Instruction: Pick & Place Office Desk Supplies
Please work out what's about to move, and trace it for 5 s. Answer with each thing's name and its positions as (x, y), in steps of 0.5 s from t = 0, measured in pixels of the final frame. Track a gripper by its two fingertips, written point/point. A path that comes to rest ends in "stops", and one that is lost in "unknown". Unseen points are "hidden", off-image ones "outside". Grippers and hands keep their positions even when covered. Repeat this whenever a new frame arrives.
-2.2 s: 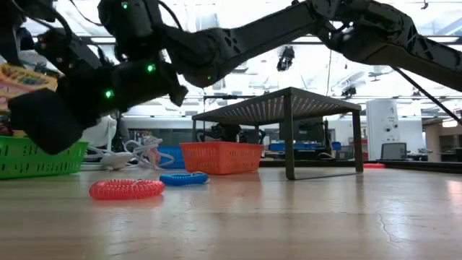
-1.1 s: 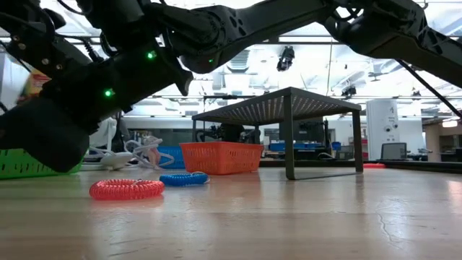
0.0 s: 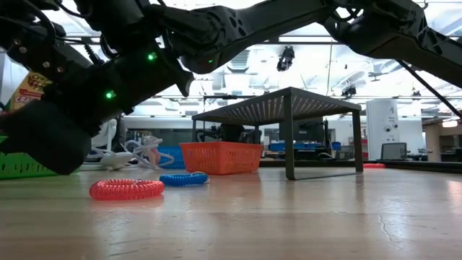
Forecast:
yellow Crayola crayon box: (28, 101) (27, 100) (30, 100) (35, 100) (25, 100) (22, 103) (24, 110) (40, 130) stops
robot's left gripper: (41, 71)/(41, 71) (39, 71)/(39, 70) (39, 70)/(39, 70) (43, 72)/(42, 72) (32, 73)/(31, 72) (29, 76)/(28, 75) (36, 78)/(34, 77) (44, 78)/(36, 78) (45, 75)/(38, 75) (55, 53)/(48, 49) outside
robot's right gripper: (3, 142)/(3, 142) (3, 142)/(3, 142) (41, 83)/(41, 83) (94, 79)/(94, 79) (95, 88)/(95, 88) (95, 88)/(95, 88) (95, 88)/(95, 88) (95, 88)/(95, 88) (95, 88)/(95, 88) (96, 89)/(96, 89) (116, 99)/(116, 99)

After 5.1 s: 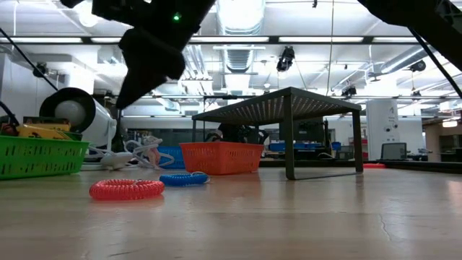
robot's right gripper: (121, 104)/(121, 104) (135, 78)/(135, 78) (202, 17)/(202, 17) outside (294, 1)/(294, 1) outside (312, 9)/(312, 10) stops

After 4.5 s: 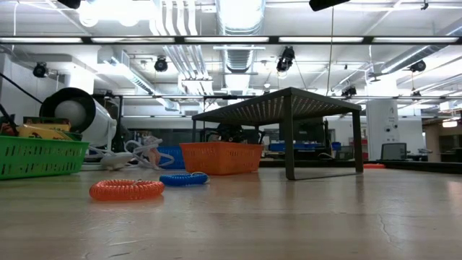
robot's right gripper: (312, 9)/(312, 9) (312, 9)/(312, 9) (312, 9)/(312, 9) (312, 9)/(312, 9) outside (235, 38)/(235, 38) (176, 46)/(177, 47) (140, 97)/(143, 97) (118, 148)/(119, 145) (127, 151)/(127, 148) (141, 172)/(139, 168)

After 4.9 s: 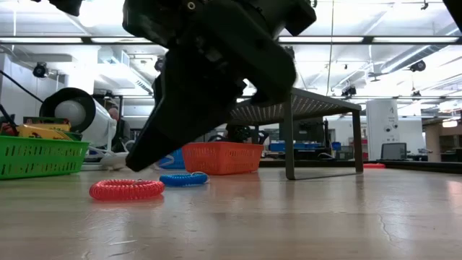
red spiral coil keychain: (126, 189) (130, 186) (135, 184) (132, 144) (159, 83) (181, 39) (182, 58) (183, 78) (186, 99) (192, 112) (199, 125)
robot's right gripper: (137, 162)/(135, 159) (135, 194)/(133, 190) (138, 195)/(138, 194) (136, 140)/(136, 140) (153, 27)/(153, 27) (185, 41)/(185, 41) (199, 64)/(199, 64) (189, 65)/(189, 66) (183, 93)/(183, 93) (192, 111)/(192, 111) (195, 122)/(195, 122)

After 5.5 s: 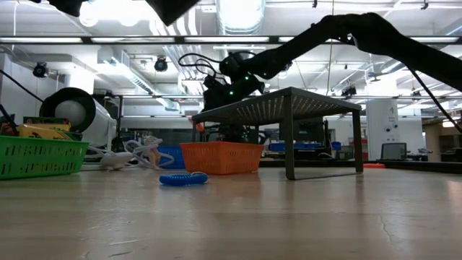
red spiral coil keychain: (196, 124) (195, 110) (200, 48) stops
robot's left gripper: outside outside outside outside outside outside (128, 7)/(129, 4) (156, 41)/(156, 39) (169, 44)/(166, 45) (175, 30)/(172, 31) (190, 45)/(188, 46)
robot's right gripper: (193, 122)/(194, 122) (193, 104)/(193, 104) (206, 41)/(206, 41) (207, 33)/(207, 34) stops

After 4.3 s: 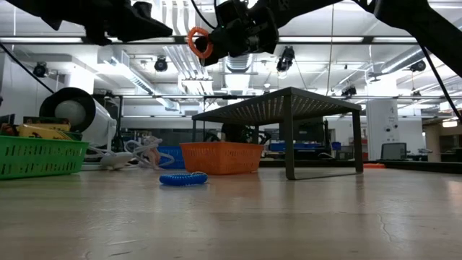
robot's left gripper: (172, 33)/(169, 34) (186, 44)/(184, 46) (194, 44)/(192, 46) (194, 49)/(192, 49) (195, 47)/(192, 48) (195, 47)/(192, 48) (192, 54)/(189, 55) (192, 55)/(188, 56) (195, 51)/(188, 53) (194, 54)/(186, 56) (195, 50)/(189, 51)

